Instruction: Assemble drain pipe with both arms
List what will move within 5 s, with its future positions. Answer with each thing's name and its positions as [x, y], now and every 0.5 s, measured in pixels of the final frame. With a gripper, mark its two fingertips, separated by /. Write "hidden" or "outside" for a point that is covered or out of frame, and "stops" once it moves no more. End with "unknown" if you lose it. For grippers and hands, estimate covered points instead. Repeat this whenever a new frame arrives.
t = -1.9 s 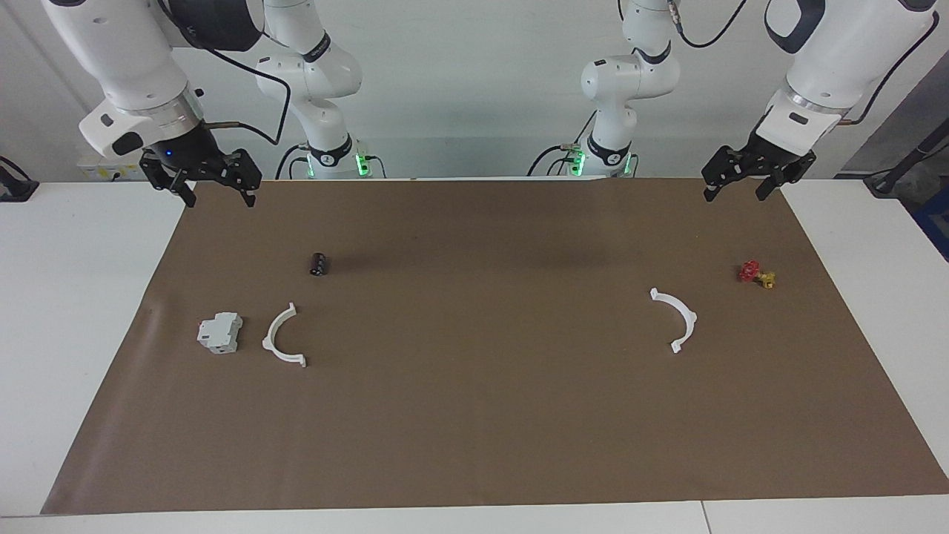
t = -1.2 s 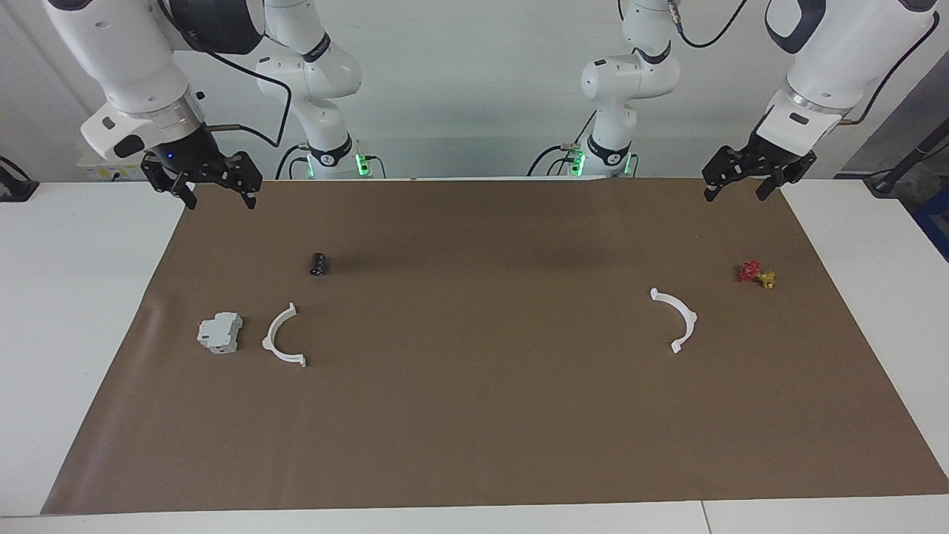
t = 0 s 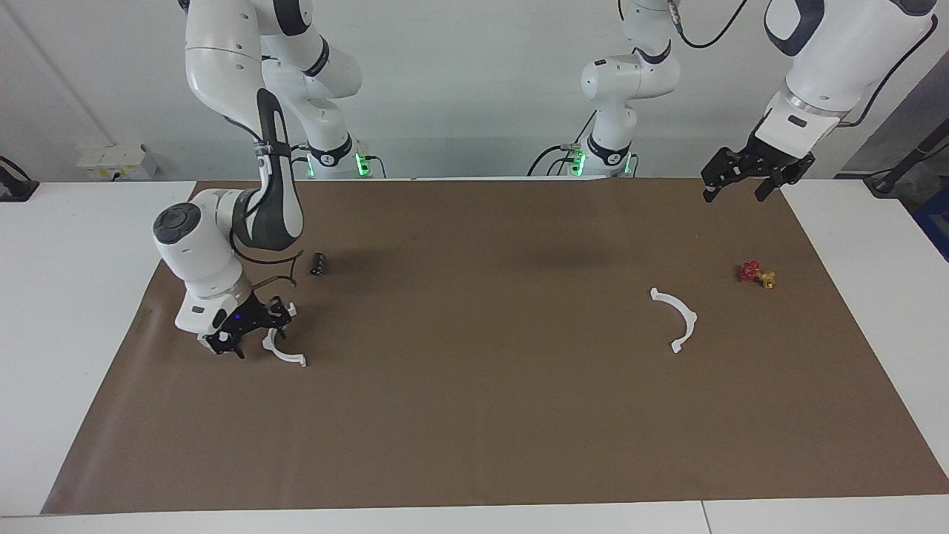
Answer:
white half-ring pipe clamp: [283, 335] [280, 337] [323, 334] [414, 322] [457, 315] [465, 313] stops
robot's left gripper: [713, 196]/[761, 194] [713, 198]/[761, 196] [711, 202]/[759, 200] [709, 203]/[757, 201] [709, 204]/[757, 202] [707, 215]/[754, 212] [701, 239]/[745, 235] [699, 272]/[739, 266] [682, 303]/[717, 295] [675, 310]/[706, 300] [673, 312]/[703, 300]
robot's right gripper: [242, 355]/[281, 338] [263, 354]/[272, 350] [285, 348]/[295, 345] [400, 330]/[409, 328] [443, 326]/[451, 323] [449, 322]/[458, 320] [428, 324]/[462, 316] [308, 301]/[356, 300] [235, 269]/[281, 273] [177, 239]/[229, 241] [158, 190]/[214, 193]

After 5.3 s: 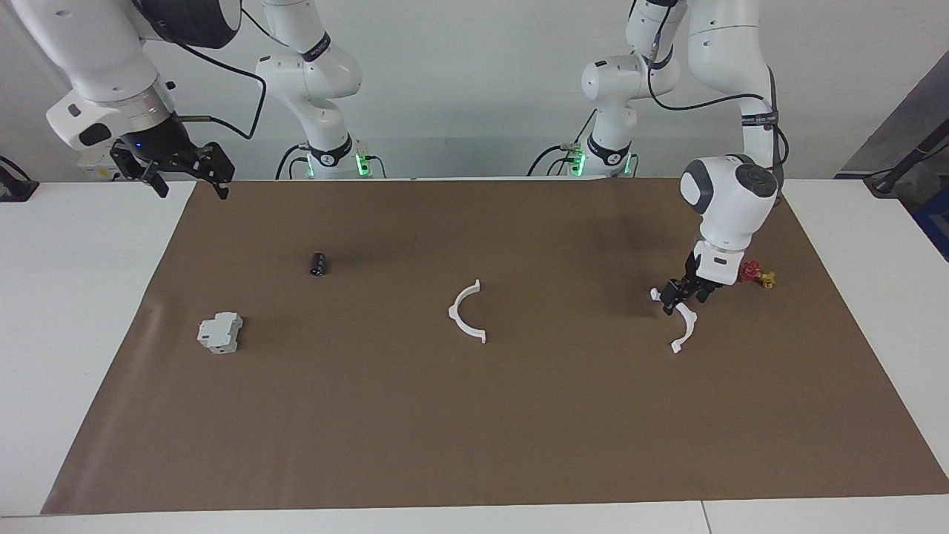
white half-ring pipe clamp: [676, 319] [675, 319] [672, 319] [639, 317] [570, 310] [526, 309] [506, 310] stops
robot's left gripper: [672, 312]/[702, 300] [675, 314]/[693, 307] [683, 312]/[685, 311] [651, 314]/[654, 313] [572, 292]/[574, 291] [532, 307]/[534, 305] [510, 300]/[512, 299] stops
robot's right gripper: [166, 192]/[222, 194] [186, 194]/[242, 193] stops

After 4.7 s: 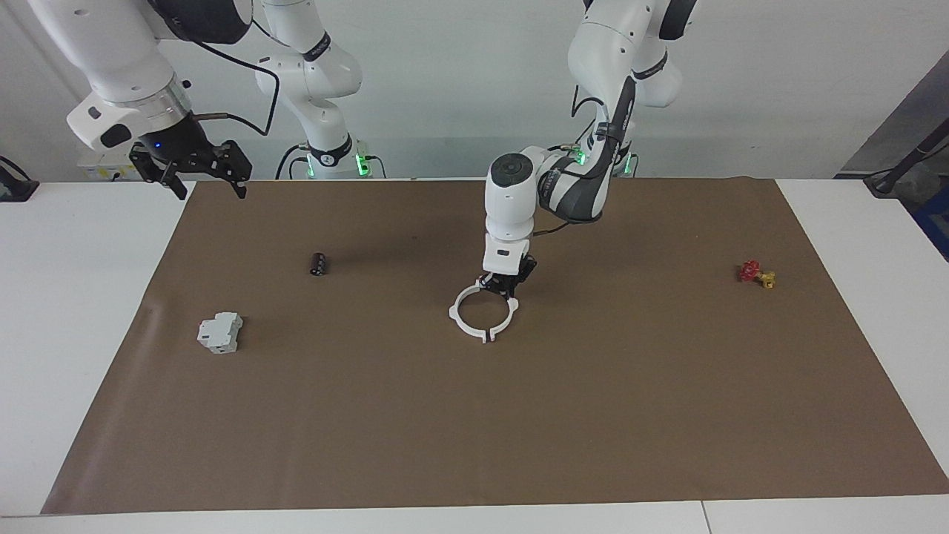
robot's left gripper: [506, 298]/[508, 297] [507, 299]/[509, 298] [506, 300]/[508, 299] [506, 301]/[508, 300] [506, 301]/[508, 300] [505, 301]/[509, 300] [491, 304]/[523, 291] [498, 303]/[532, 288] [563, 279]/[601, 263] [673, 226]/[718, 218] [714, 203]/[761, 198]

